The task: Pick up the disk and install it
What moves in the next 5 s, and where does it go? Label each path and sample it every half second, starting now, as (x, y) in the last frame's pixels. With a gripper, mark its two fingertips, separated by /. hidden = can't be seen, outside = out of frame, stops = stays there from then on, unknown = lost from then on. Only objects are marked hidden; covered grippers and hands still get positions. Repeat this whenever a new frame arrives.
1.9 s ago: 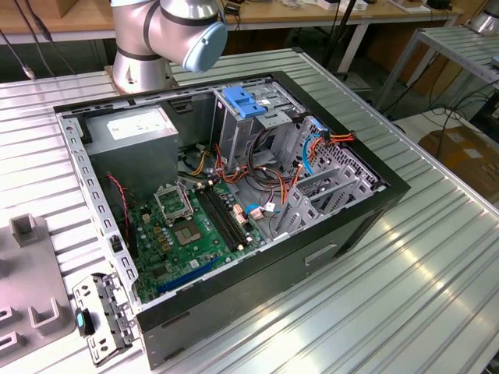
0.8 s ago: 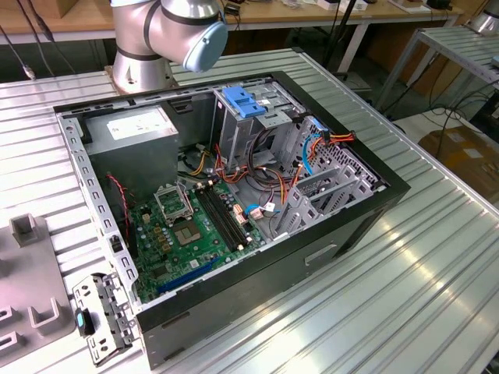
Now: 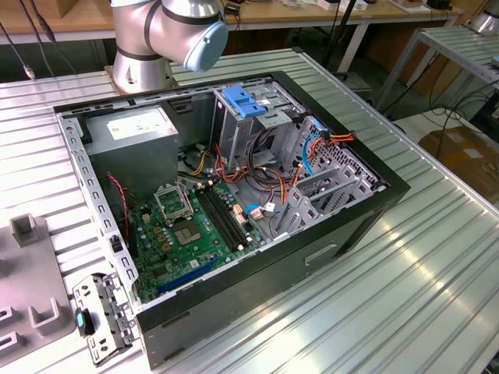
hard disk in blue caddy: hidden hidden hidden (3, 115) (5, 111) (6, 110) (6, 109) (7, 106) (8, 102) (8, 99) (9, 96)

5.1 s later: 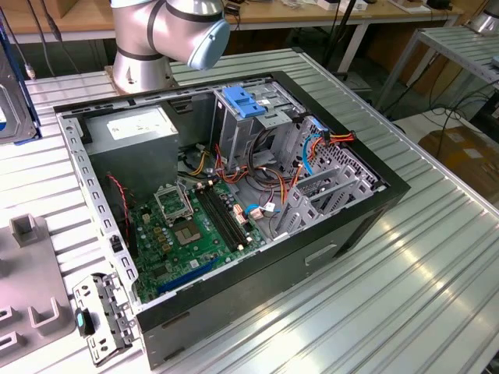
hard disk in blue caddy: (9, 95) (11, 92) (12, 89) (13, 85) (15, 83) (17, 81) (20, 79) (24, 78) (29, 77) (34, 77) (38, 77)

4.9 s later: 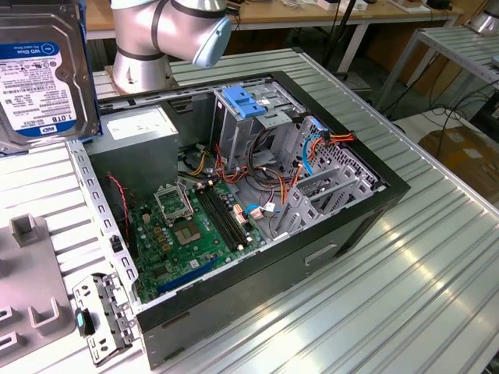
hard disk in blue caddy: (37, 76) (41, 79) (46, 81) (59, 80) (76, 79) (98, 76) (121, 74) (138, 72) (157, 70) (175, 68) (189, 67)
gripper: outside outside outside (9, 51)/(14, 67) (34, 50)/(40, 65) (64, 48)/(71, 62) (89, 46)/(97, 60) (111, 44)/(119, 58) (126, 43)/(136, 56) (148, 42)/(158, 54) (165, 40)/(175, 52)

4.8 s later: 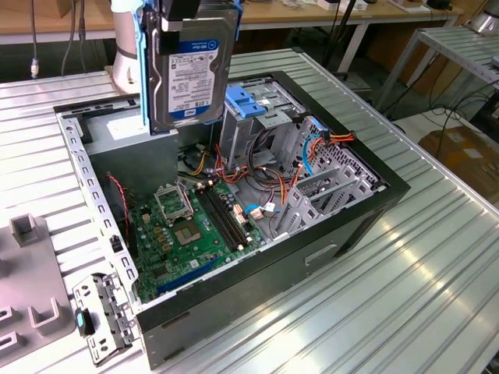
hard disk in blue caddy: (186, 67) (193, 66) (194, 66) (196, 68) (199, 71) (205, 76) (213, 82) (228, 88) (242, 93) (248, 95) (251, 97)
gripper: (159, 41)/(170, 53) (167, 40)/(177, 52) (168, 40)/(178, 52) (168, 40)/(178, 52) (171, 44)/(182, 56) (179, 52)/(190, 65) (187, 61)/(199, 74) (200, 68)/(213, 82) (220, 70)/(233, 83) (229, 74)/(242, 87) (230, 74)/(243, 88)

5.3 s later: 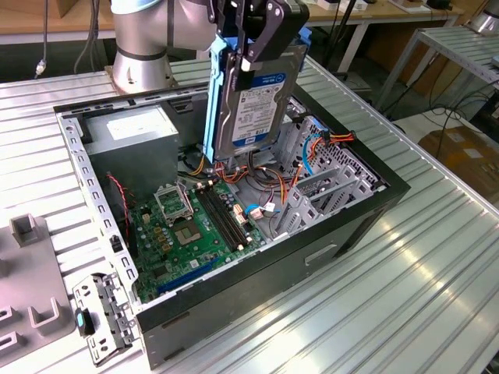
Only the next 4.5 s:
hard disk in blue caddy: (253, 97) (265, 109) (278, 116) (292, 122) (301, 124) (311, 126) (319, 127) (328, 128) (337, 129) (342, 129)
gripper: (232, 76)/(245, 90) (242, 86)/(255, 100) (257, 92)/(271, 106) (272, 98)/(286, 112) (287, 100)/(301, 114) (296, 103)/(310, 117) (309, 108)/(323, 122) (325, 107)/(340, 120) (331, 107)/(346, 120) (333, 108)/(347, 121)

